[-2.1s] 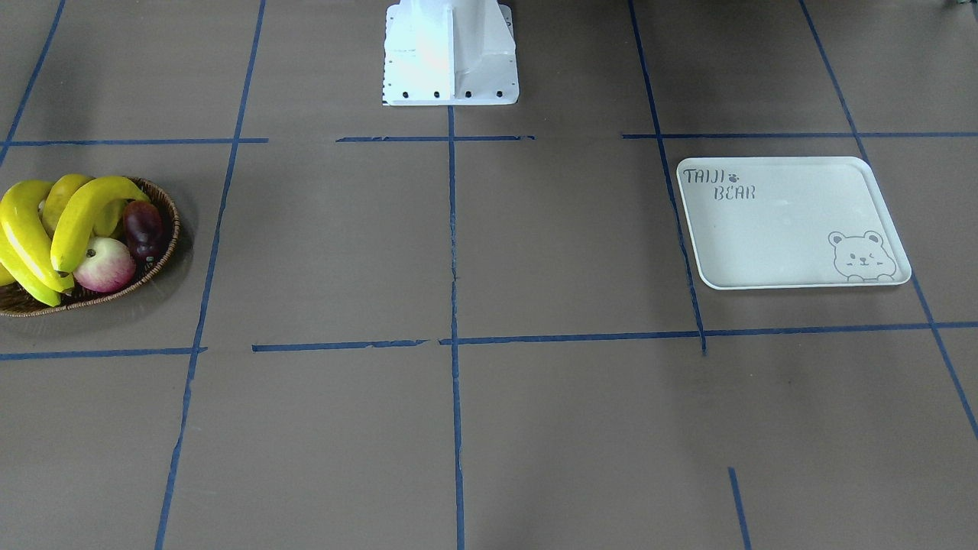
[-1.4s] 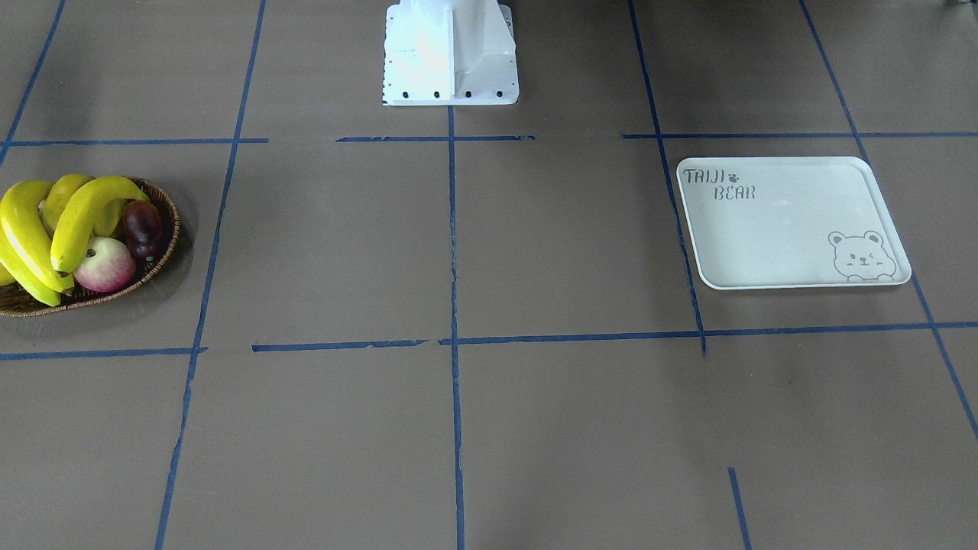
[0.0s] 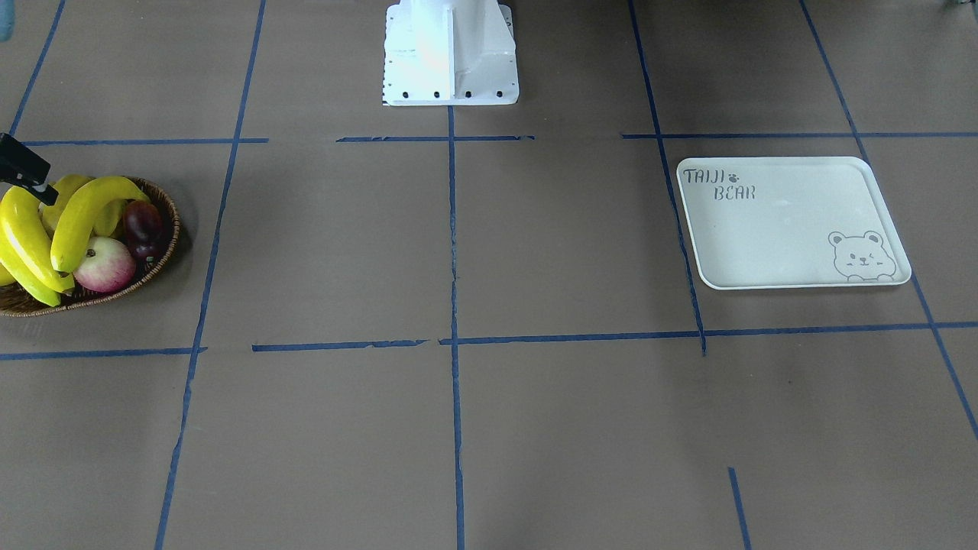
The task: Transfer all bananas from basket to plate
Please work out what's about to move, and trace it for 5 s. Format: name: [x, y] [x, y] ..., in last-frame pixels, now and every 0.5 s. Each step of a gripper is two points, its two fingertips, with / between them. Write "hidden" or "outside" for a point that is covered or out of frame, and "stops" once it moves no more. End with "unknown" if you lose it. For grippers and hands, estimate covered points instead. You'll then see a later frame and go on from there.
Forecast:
curved yellow banana: [83, 215] [83, 215] [83, 215] [83, 215] [83, 215] [92, 205] [102, 194] [124, 188] [205, 203] [295, 205] [384, 206]
robot's left gripper: outside outside outside outside outside outside outside outside outside outside/[955, 194] [923, 217]/[871, 187]
robot's right gripper: [55, 201]/outside [92, 227]/[33, 227] [101, 231]/[43, 229] [103, 234]/[52, 232] [105, 237]/[62, 236] [98, 237]/[73, 236] [103, 213]/[79, 214] [124, 215]/[101, 217] [208, 229]/[186, 232] [303, 230]/[282, 233] [389, 228]/[371, 232]

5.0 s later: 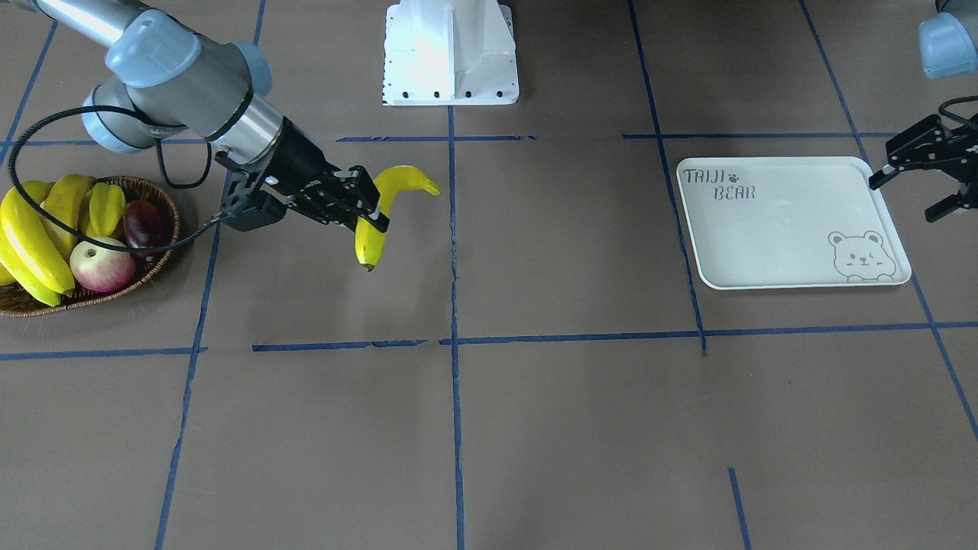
curved yellow banana: [382, 206] [441, 196] [480, 193] [515, 192] [540, 183] [548, 177] [553, 173] [554, 175] [554, 176] [561, 182] [613, 203]
robot's left gripper: [927, 217]/[874, 187] [837, 217]/[791, 178] [690, 196]/[657, 147] [633, 178]/[606, 122] [586, 174]/[560, 119] [569, 171]/[545, 117] [568, 176]/[546, 123] [565, 173]/[546, 129] [558, 164]/[547, 138] [559, 162]/[548, 138] [598, 187]/[584, 166]
robot's right gripper: [386, 228]/[367, 232] [450, 216]/[432, 221] [490, 221]/[470, 225] [527, 220]/[507, 224] [548, 203]/[528, 208] [557, 196]/[536, 201] [560, 193]/[539, 199] [559, 194]/[538, 200] [558, 195]/[537, 201] [566, 195]/[524, 205] [559, 205]/[511, 215]

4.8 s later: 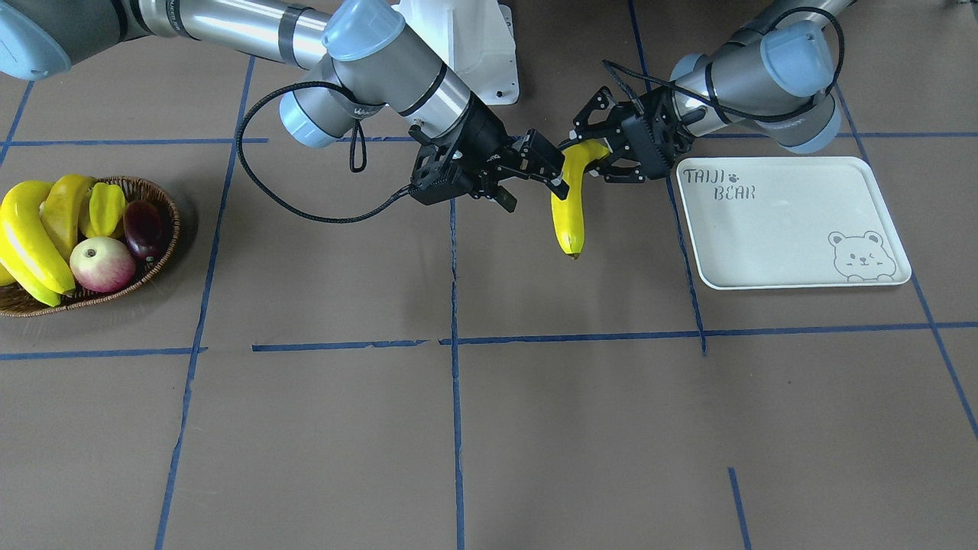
curved yellow banana: [570, 189] [701, 232] [805, 257] [840, 235] [855, 225] [857, 223] [857, 221] [850, 220] [844, 219] stops
robot's left gripper: [573, 171]/[561, 149] [684, 225]/[667, 210] [783, 232]/[764, 225] [813, 209]/[793, 204] [845, 198]/[825, 193] [850, 197]/[829, 191] [839, 197]/[819, 190] [842, 198]/[813, 186] [890, 207]/[841, 191] [889, 208]/[836, 198] [849, 213]/[798, 203]
robot's right gripper: [566, 197]/[517, 208] [540, 225]/[489, 231] [503, 242]/[448, 241] [474, 246]/[417, 242] [466, 248]/[410, 245] [461, 250]/[405, 246] [460, 250]/[404, 246] [459, 251]/[403, 247] [439, 250]/[382, 247] [318, 218]/[256, 224] [180, 173]/[113, 186]

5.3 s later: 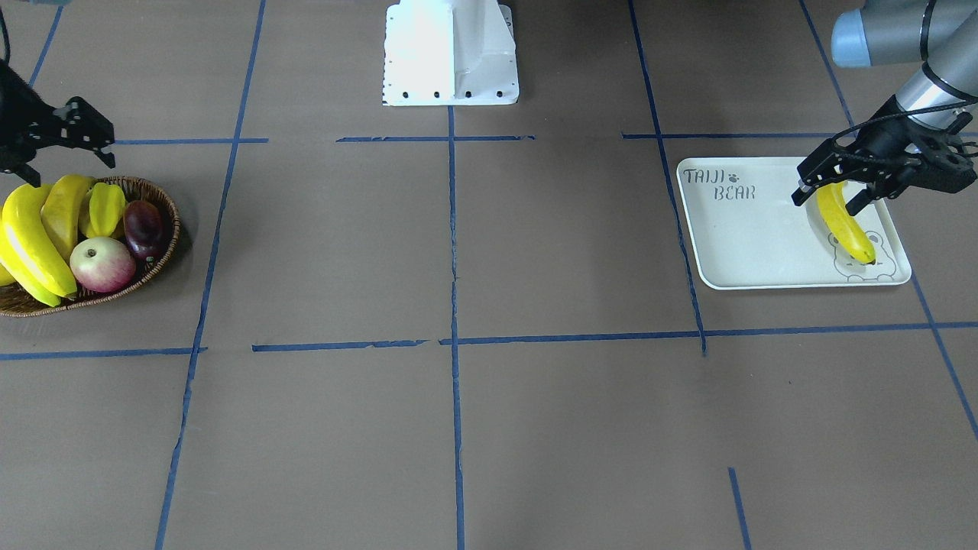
robot's right gripper: [112, 164]/[44, 182] [41, 170]/outside [32, 180]/outside [40, 182]/outside [40, 210]/outside [38, 215]/outside [42, 214]/outside [46, 215]/outside [52, 211]/[2, 225] [45, 215]/[16, 223] [40, 204]/[12, 213]

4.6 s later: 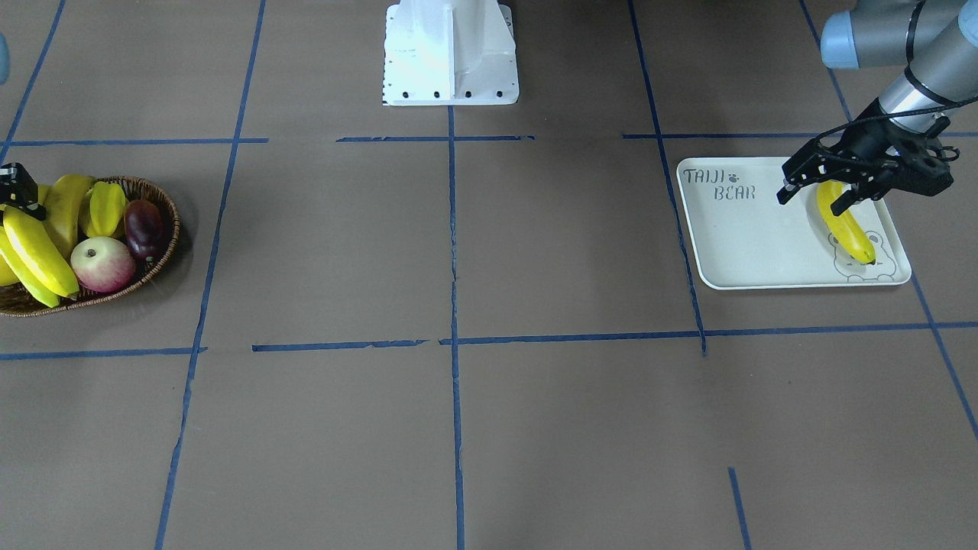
thick yellow banana: [34, 238] [44, 234] [55, 231] [189, 233] [323, 235] [408, 234] [474, 232] [493, 221] [507, 212] [511, 208] [515, 203]
robot's left gripper: [830, 213]/[780, 202] [830, 213]/[780, 202] [821, 206]/[774, 196] [787, 205]/[746, 200] [720, 203]/[684, 205] [656, 197]/[620, 202] [596, 205]/[560, 214] [555, 219]/[518, 231] [543, 216]/[505, 228] [537, 220]/[499, 232] [531, 224]/[496, 236]
robot's right gripper: [44, 215]/[17, 223] [40, 202]/[12, 211] [69, 200]/[40, 211] [225, 213]/[198, 221] [346, 206]/[320, 215] [425, 209]/[402, 218] [483, 207]/[460, 217] [508, 191]/[485, 201] [514, 187]/[491, 197] [518, 182]/[495, 192] [523, 175]/[500, 186]

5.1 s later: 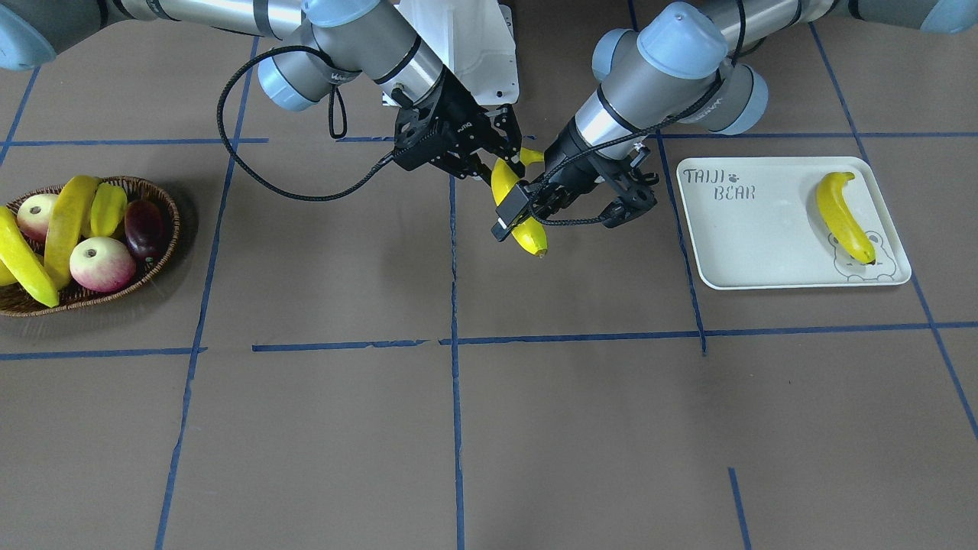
thick yellow banana: [516, 202] [522, 206] [527, 211] [571, 213] [663, 210] [756, 208] [791, 194] [804, 186] [811, 182] [812, 194] [813, 206]
robot's left gripper: [529, 225]/[496, 235] [520, 229]/[501, 235] [524, 230]/[506, 235] [578, 242]/[561, 247] [685, 245]/[669, 250] [772, 231]/[755, 235] [804, 212]/[787, 215] [818, 202]/[801, 204] stops
robot's right gripper: [523, 175]/[500, 185] [523, 175]/[500, 185] [528, 170]/[488, 188] [502, 177]/[449, 193] [467, 199]/[411, 208] [421, 222]/[361, 227] [378, 229]/[314, 234] [367, 229]/[303, 234] stops

